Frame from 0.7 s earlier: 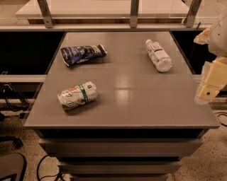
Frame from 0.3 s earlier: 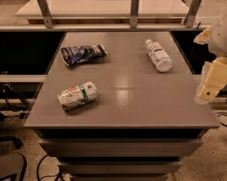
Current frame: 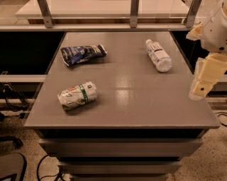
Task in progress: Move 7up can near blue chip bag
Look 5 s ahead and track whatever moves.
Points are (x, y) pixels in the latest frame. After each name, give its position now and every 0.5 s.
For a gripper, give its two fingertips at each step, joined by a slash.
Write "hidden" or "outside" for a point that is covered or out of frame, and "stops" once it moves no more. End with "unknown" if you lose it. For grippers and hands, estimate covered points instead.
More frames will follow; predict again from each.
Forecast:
robot gripper with yellow fingers: (195, 98)/(187, 37) (173, 95)/(153, 38) (154, 98)/(124, 45) (138, 105)/(101, 56) (133, 107)/(96, 60) (122, 102)/(84, 58) (113, 103)/(75, 62) (106, 107)/(68, 69) (98, 111)/(61, 75) (91, 111)/(65, 84) (87, 104)/(69, 86)

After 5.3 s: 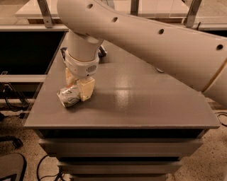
white and green 7up can: (76, 92) (73, 83) (69, 75) (68, 71) (72, 68) (75, 65) (77, 63) (78, 62) (79, 61) (80, 61) (82, 63)
robot gripper with yellow fingers: (84, 99)/(71, 85) (82, 91)/(69, 77) (77, 83)/(64, 69) (76, 78)/(63, 65) (79, 75)/(67, 62) (82, 72)/(71, 59) (84, 70)/(73, 57) (85, 69)/(74, 56) (86, 68)/(75, 54) (88, 69)/(74, 50) (94, 74)/(70, 38)

